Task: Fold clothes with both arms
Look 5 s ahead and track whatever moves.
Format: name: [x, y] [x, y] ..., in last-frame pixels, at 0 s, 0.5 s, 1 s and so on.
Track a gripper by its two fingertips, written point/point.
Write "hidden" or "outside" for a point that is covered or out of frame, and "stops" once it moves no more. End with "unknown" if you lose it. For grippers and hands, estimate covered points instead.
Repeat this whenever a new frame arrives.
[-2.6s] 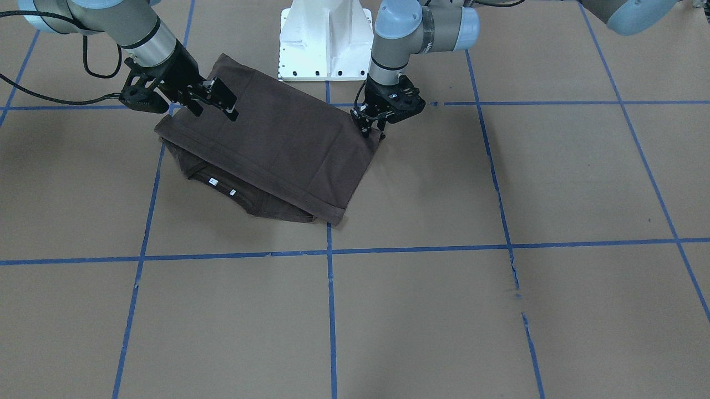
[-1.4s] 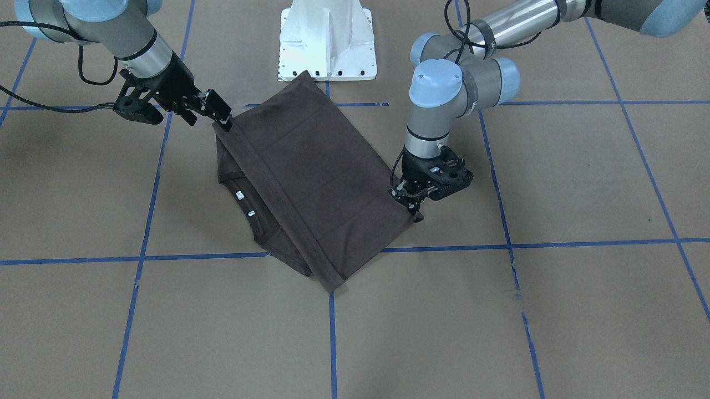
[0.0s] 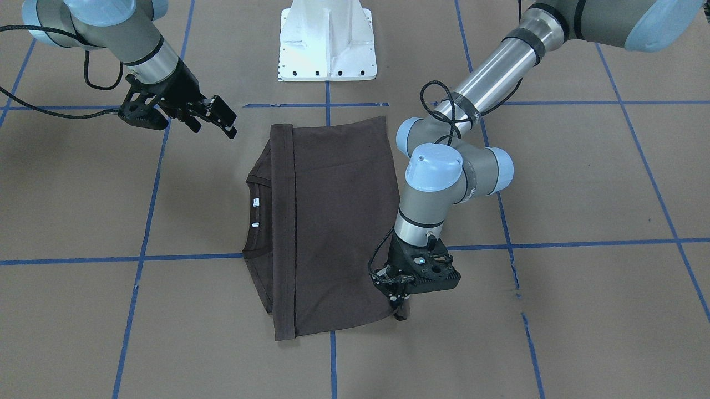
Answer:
robot's left gripper: [396, 305]/[396, 305] [397, 313]/[390, 313] [414, 315]/[376, 316] [429, 280]/[385, 280] [456, 223]/[409, 221] [455, 214]/[410, 213] [451, 213]/[407, 211] stops
robot's right gripper: [233, 136]/[200, 131] [233, 137]/[201, 132] [240, 142]/[206, 138] [263, 150]/[226, 149] [294, 140]/[255, 141] [309, 133]/[274, 134] [302, 132]/[267, 132] [299, 133]/[264, 133] [293, 135]/[258, 135] [283, 140]/[247, 141] [270, 145]/[233, 145]

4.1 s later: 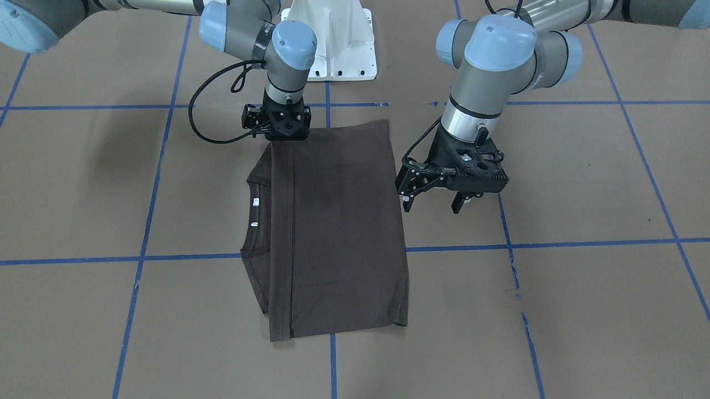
robot's right gripper: [291, 136]/[255, 136] [280, 142]/[244, 143] [267, 145]/[230, 145] [287, 137]/[250, 143] [305, 134]/[270, 145] [297, 136]/[273, 146] [294, 135]/[277, 142] [288, 138]/[280, 141] stops

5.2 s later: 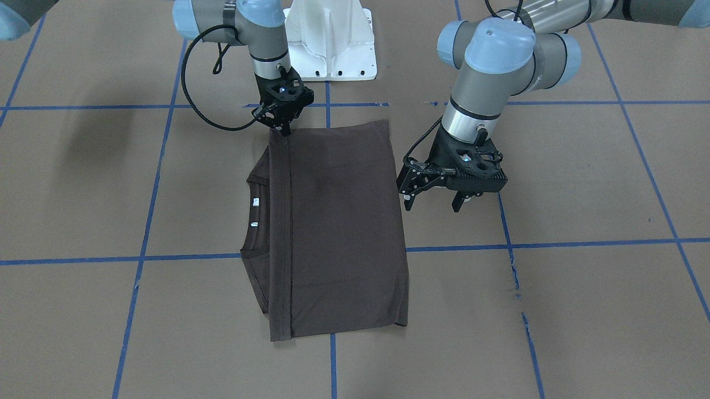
dark brown shirt: [327, 228] [327, 227] [326, 226] [324, 224] [318, 222] stops
robot's left gripper: [452, 210]/[409, 208] [451, 209]/[407, 208] [451, 209]/[407, 207] [451, 210]/[407, 208] [450, 210]/[407, 208] [447, 207]/[403, 205] [442, 205]/[397, 200] [438, 196]/[392, 188] [435, 188]/[389, 179] stops
robot's right gripper: [287, 135]/[284, 136] [283, 138]/[283, 138] [264, 140]/[263, 140] [240, 131]/[239, 132] [240, 134]/[229, 136] [256, 144]/[220, 153] [278, 185]/[237, 194] [273, 207]/[232, 216] [262, 207]/[222, 215] [257, 201]/[218, 207] [255, 197]/[216, 203]

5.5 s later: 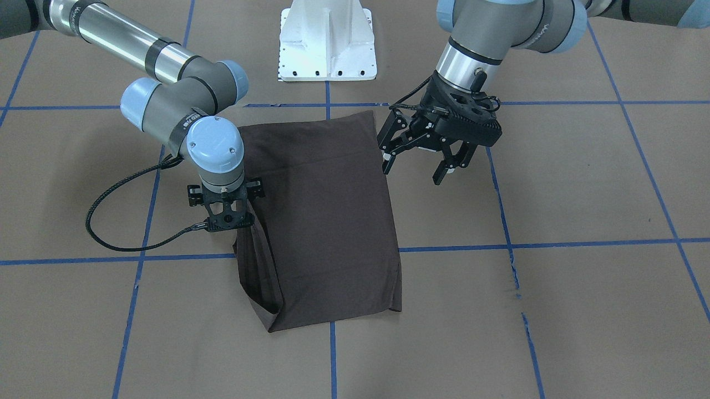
robot's left gripper: [433, 183]/[387, 172] [433, 182]/[386, 172] [432, 182]/[386, 172] [434, 183]/[388, 172] [435, 183]/[388, 173] [432, 180]/[386, 169] [430, 179]/[384, 168] [433, 174]/[389, 164] [420, 146]/[384, 147] [391, 120]/[361, 130] [382, 107]/[355, 119]
robot's right gripper: [249, 200]/[209, 206] [228, 209]/[186, 215] [231, 222]/[187, 229] [266, 252]/[222, 263] [276, 274]/[233, 286] [267, 282]/[224, 292] [245, 293]/[201, 303] [243, 289]/[197, 301] [226, 237]/[180, 247] [225, 170]/[182, 175] [236, 154]/[194, 158]

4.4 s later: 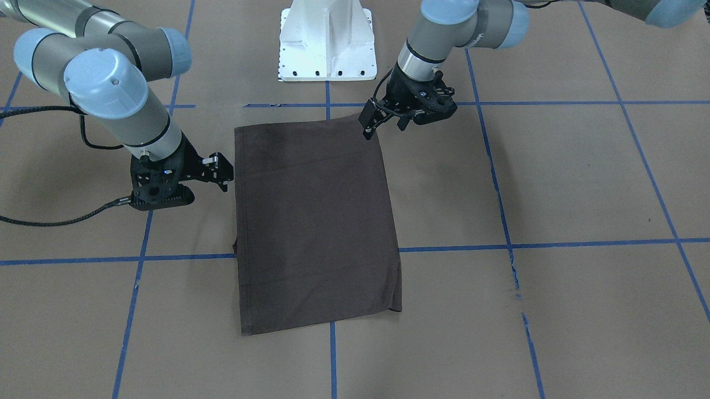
robot's left gripper: [395, 125]/[364, 134] [383, 108]/[356, 120] [381, 110]/[354, 122] [378, 113]/[355, 124] [369, 118]/[363, 121] [368, 117]/[367, 117] stops
robot's right gripper: [224, 180]/[180, 186] [233, 155]/[191, 159] [244, 152]/[202, 156] [245, 153]/[203, 156] [245, 153]/[203, 156] [247, 151]/[205, 153] [273, 145]/[237, 140] [273, 142]/[242, 130] [274, 135]/[245, 122] stops

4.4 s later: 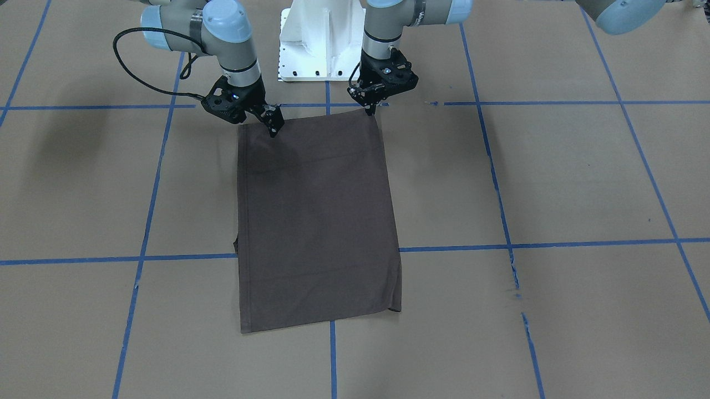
dark brown shirt: [316, 221] [316, 220] [315, 220] [315, 219] [315, 219] [317, 208] [321, 201] [323, 204] [325, 210] [324, 224] [324, 233]
robot's left gripper: [370, 114]/[369, 114] [370, 114]/[369, 114] [370, 114]/[369, 114] [369, 114]/[369, 114] [368, 113]/[368, 113] [366, 102]/[365, 102] [370, 72]/[369, 72] [377, 84]/[376, 85] [383, 148]/[383, 148] [405, 248]/[400, 251] [465, 291]/[430, 305]
robot's right gripper: [273, 136]/[244, 123] [272, 138]/[243, 124] [269, 138]/[248, 128] [264, 137]/[257, 134] [267, 137]/[266, 136] [271, 128]/[270, 128] [280, 97]/[279, 97] [276, 124]/[275, 123] [273, 180]/[272, 180] [269, 256]/[263, 252] [258, 295]/[229, 275]

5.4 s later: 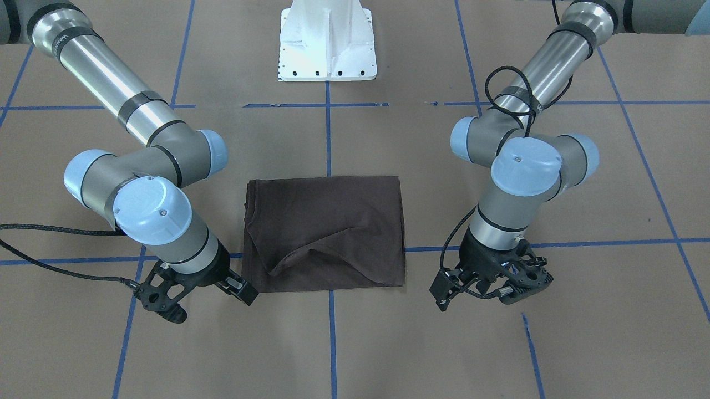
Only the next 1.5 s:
robot's left gripper: [483, 290]/[446, 303] [488, 278]/[450, 288] [482, 273]/[444, 282] [487, 245]/[448, 248]
robot's right gripper: [240, 299]/[206, 277] [182, 299]/[142, 284] [200, 285]/[159, 274] [264, 259]/[228, 242]

